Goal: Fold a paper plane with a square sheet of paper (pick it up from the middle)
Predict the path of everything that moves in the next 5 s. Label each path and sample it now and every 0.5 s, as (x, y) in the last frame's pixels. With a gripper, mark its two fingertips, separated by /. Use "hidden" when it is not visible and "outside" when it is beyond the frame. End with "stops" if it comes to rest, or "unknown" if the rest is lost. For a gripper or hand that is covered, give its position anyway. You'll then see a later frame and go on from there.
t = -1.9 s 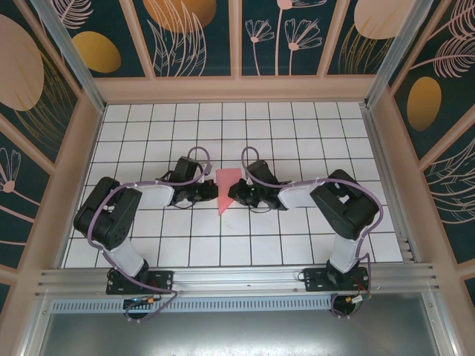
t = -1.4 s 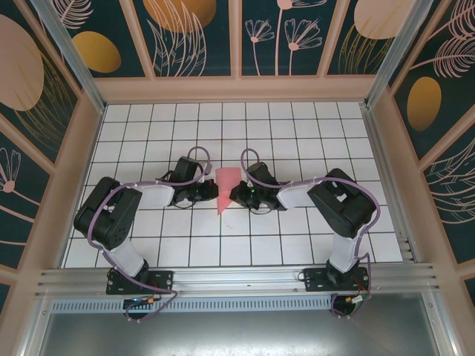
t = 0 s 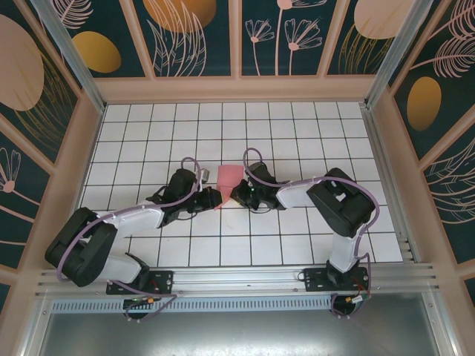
robot's right gripper: (232, 197)/(234, 198) (232, 196)/(233, 197) (232, 196)/(233, 197) (231, 192)/(233, 193) (231, 189)/(232, 190) (235, 189)/(236, 190) (247, 177)/(248, 178) (234, 188)/(235, 188) stops

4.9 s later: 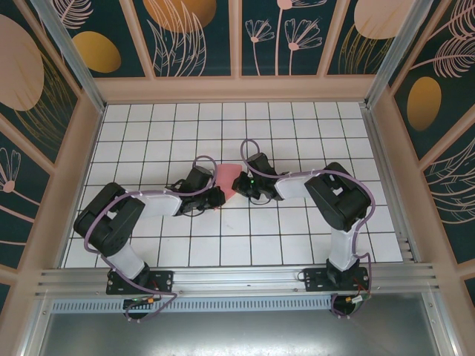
robot's left gripper: (222, 200)/(224, 199) (224, 202)/(225, 202) (221, 203)/(222, 202) (218, 205)/(219, 204) (215, 205)/(216, 205) (219, 199)/(220, 199) stops
robot's right gripper: (234, 188)/(235, 188) (234, 188)/(235, 188) (234, 188)/(235, 188) (234, 188)/(235, 188) (234, 188)/(235, 188) (234, 188)/(235, 188) (233, 187)/(234, 188) (224, 194)/(225, 194) (237, 186)/(237, 187) (240, 178)/(242, 179) (230, 190)/(231, 190)

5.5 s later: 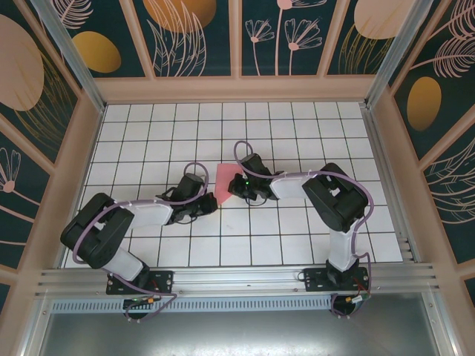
robot's left gripper: (215, 205)/(216, 205) (216, 197)/(217, 196) (220, 188)/(221, 188) (217, 191)/(218, 191) stops
robot's right gripper: (231, 190)/(232, 190) (230, 186)/(233, 188) (239, 179)/(245, 183) (237, 184)/(243, 188) (235, 184)/(241, 188) (235, 185)/(240, 189) (234, 184)/(238, 187) (237, 184)/(242, 188) stops

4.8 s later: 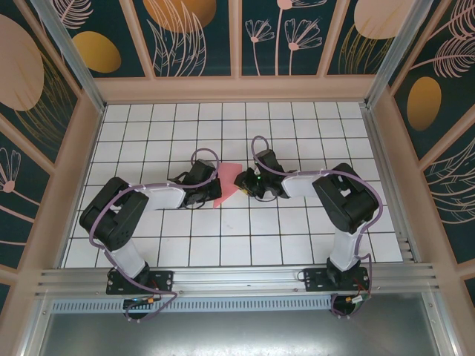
folded pink paper: (227, 182) (227, 182) (227, 183) (232, 180) (248, 181) stops
robot's left gripper: (217, 191)/(218, 191) (217, 191)/(218, 191) (217, 191)/(218, 191) (215, 181)/(221, 180) (214, 175)/(230, 176) (219, 181)/(234, 191) (232, 186)/(243, 198) (237, 188)/(244, 196) (237, 188)/(242, 194) (239, 191)/(240, 191) (242, 191)/(243, 191)
robot's right gripper: (236, 184)/(240, 187) (237, 184)/(242, 187) (232, 183)/(236, 186) (235, 186)/(235, 186) (250, 175)/(250, 175) (250, 181)/(250, 181) (249, 184)/(249, 184) (248, 186)/(248, 186) (249, 185)/(249, 185) (248, 180)/(253, 187) (252, 175)/(260, 183)

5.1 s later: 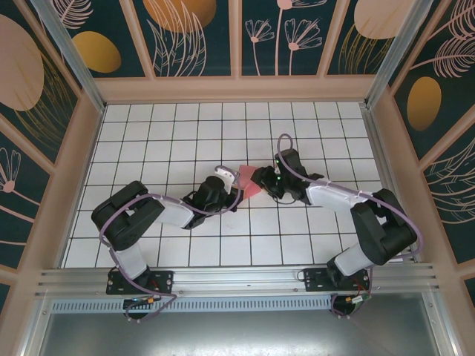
robot's left gripper: (243, 191)/(243, 191) (239, 194)/(240, 194) (237, 191)/(238, 191) (236, 193)/(238, 192) (227, 187)/(232, 185) (231, 189)/(238, 187) (235, 191)/(236, 191) (237, 192)/(238, 192) (239, 193)/(239, 193) (234, 192)/(240, 191) (236, 188)/(238, 188)
robot's right gripper: (253, 179)/(261, 185) (251, 185)/(256, 189) (245, 184)/(250, 188) (243, 182)/(250, 187) (239, 179)/(247, 185) (239, 179)/(248, 185) (239, 179)/(248, 185) (244, 182)/(252, 187) (242, 182)/(251, 186) (240, 181)/(249, 185) (239, 180)/(249, 185)

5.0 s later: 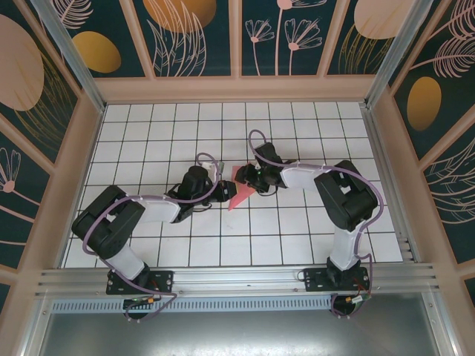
robot's right gripper: (239, 180)/(249, 185) (238, 179)/(249, 186) (238, 180)/(249, 186) (240, 181)/(249, 186) (240, 182)/(249, 186) (240, 182)/(250, 187) (239, 182)/(249, 187) (239, 183)/(249, 187) (239, 183)/(249, 187) (239, 183)/(249, 187) (241, 171)/(251, 176)

